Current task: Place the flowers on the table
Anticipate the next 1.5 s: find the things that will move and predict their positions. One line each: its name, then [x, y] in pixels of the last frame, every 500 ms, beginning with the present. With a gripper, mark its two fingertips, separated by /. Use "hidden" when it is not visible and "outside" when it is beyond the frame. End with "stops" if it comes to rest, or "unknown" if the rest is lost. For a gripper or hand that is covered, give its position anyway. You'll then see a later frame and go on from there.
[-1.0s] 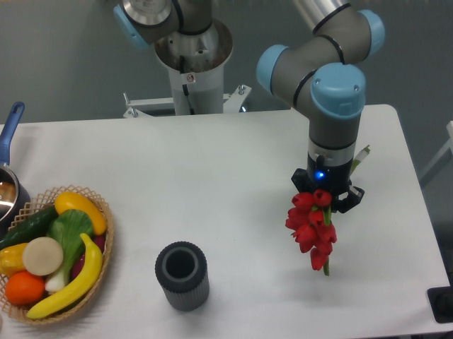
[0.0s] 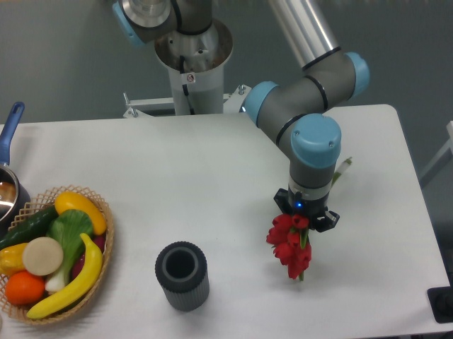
red tulip bouquet: [297, 237] [283, 239] [270, 239] [270, 239]
robot gripper: [299, 229]/[309, 232] [287, 227]/[311, 237] [283, 218]/[325, 234] [291, 210]/[334, 225]

